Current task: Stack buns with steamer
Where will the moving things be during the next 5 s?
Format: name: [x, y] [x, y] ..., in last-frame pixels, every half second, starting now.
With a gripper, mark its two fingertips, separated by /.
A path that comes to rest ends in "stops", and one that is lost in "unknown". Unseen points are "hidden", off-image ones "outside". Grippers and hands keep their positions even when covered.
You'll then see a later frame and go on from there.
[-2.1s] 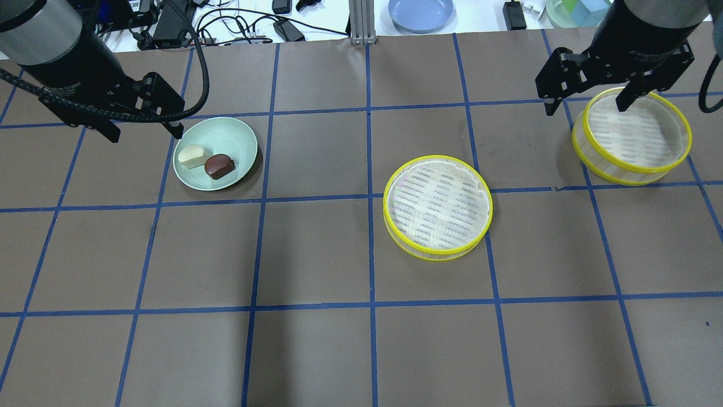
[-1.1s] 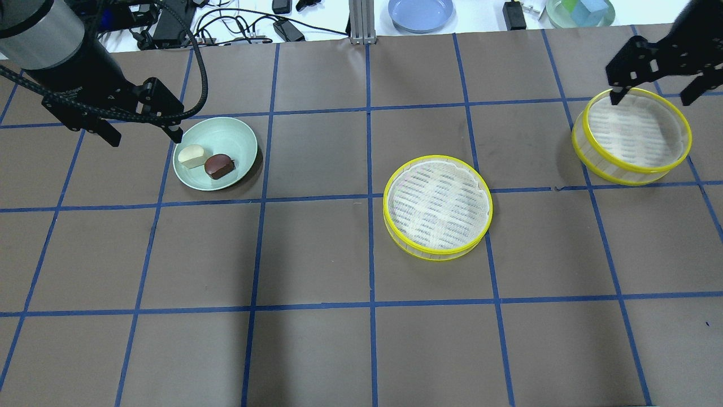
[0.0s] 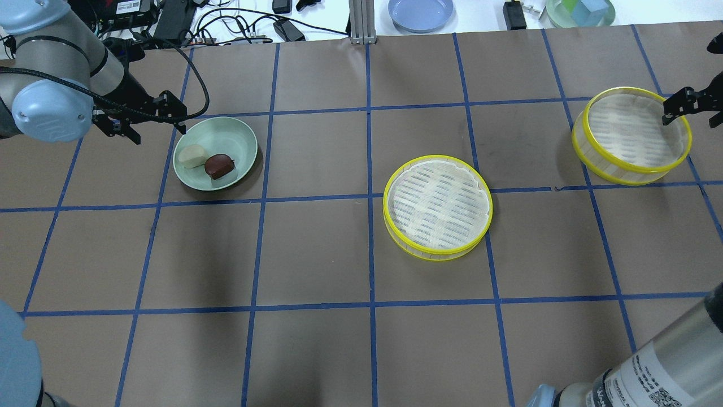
white bun: [192, 156] [192, 156] [192, 156] [192, 156] [192, 152] [202, 139] [257, 125] [338, 146] [386, 169] [416, 190] [427, 191]
yellow-rimmed steamer basket: [631, 136] [631, 136] [632, 136] [642, 145] [655, 136] [664, 131] [666, 125] [667, 124] [654, 120] [635, 116] [608, 116]
robot's left gripper: [141, 140]/[183, 131] [158, 156]/[195, 141] [171, 160]/[206, 145] [179, 162]/[211, 148] [187, 158]/[205, 151] [187, 140]/[194, 137] [245, 124]/[249, 121] [336, 142]/[340, 139] [397, 184]/[402, 181] [411, 201]/[420, 196] [396, 203]/[435, 184]
robot's right gripper: [666, 121]/[709, 124] [662, 135]/[700, 133] [676, 141]/[698, 140] [688, 143]/[693, 143] [710, 131]/[715, 131] outside outside outside [711, 117]/[717, 117] [693, 116]/[699, 116] [670, 121]/[675, 121]

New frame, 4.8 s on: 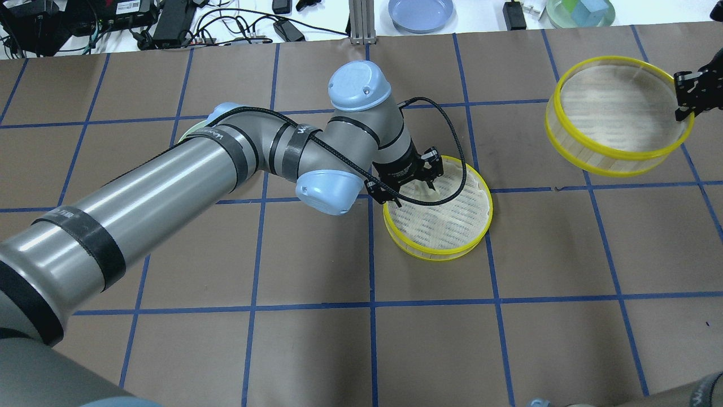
white bun: [420, 189] [435, 193] [441, 194] hidden hidden hidden hidden hidden hidden hidden hidden
brown bun: hidden hidden hidden [219, 166] [219, 166] [219, 166] [219, 166] [217, 166] [217, 165] [208, 149] [209, 130]
yellow-rimmed steamer basket: [619, 115] [593, 116] [545, 124] [482, 144] [454, 172] [450, 186] [448, 191] [446, 188] [441, 189] [437, 191] [436, 192]
robot's left gripper: [402, 203]/[429, 189] [393, 198]/[433, 181] [334, 163]/[376, 156] [259, 140]/[300, 132] [200, 141]/[239, 145] [190, 157]/[226, 165] [195, 155]/[228, 165] [205, 162]/[234, 171] [213, 166]/[227, 171] [208, 151]/[214, 152] [209, 129]/[214, 130]
robot's right gripper: [679, 117]/[684, 118] [656, 122]/[661, 122] [605, 128]/[610, 129] [535, 138]/[540, 139] [509, 171]/[514, 171] [505, 185]/[509, 185] [502, 188]/[507, 188] [500, 185]/[505, 186] [496, 187]/[500, 187] [487, 187]/[504, 188] [481, 160]/[527, 164]

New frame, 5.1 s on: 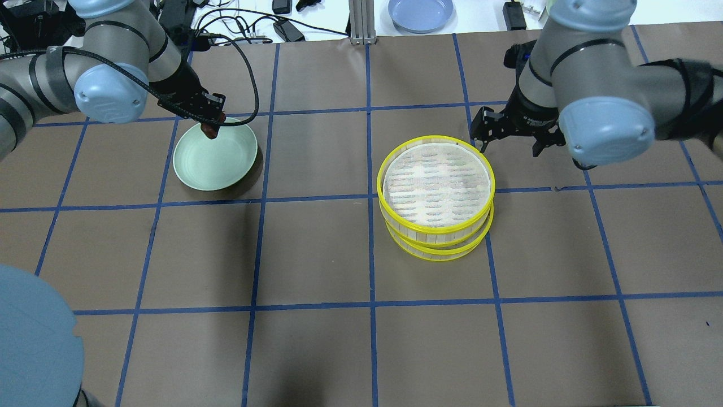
brown bun: [210, 128] [256, 121] [332, 142] [398, 164] [403, 179] [402, 192] stops
robot's left gripper: [212, 128]/[216, 128] [255, 119]/[260, 118] [337, 132]/[342, 130] [401, 167]/[406, 164] [401, 185]/[430, 167] [394, 184]/[434, 159] [342, 156]/[386, 139] [243, 121]/[292, 117] [158, 114]/[215, 116] [138, 122]/[199, 123] [152, 130]/[211, 125]
robot's right gripper: [483, 151]/[531, 156] [533, 94]/[595, 100] [573, 80]/[644, 83] [530, 84]/[598, 90] [529, 105]/[595, 110] [526, 88]/[592, 90] [524, 100]/[589, 101] [519, 111]/[583, 112] [522, 108]/[586, 108] stops

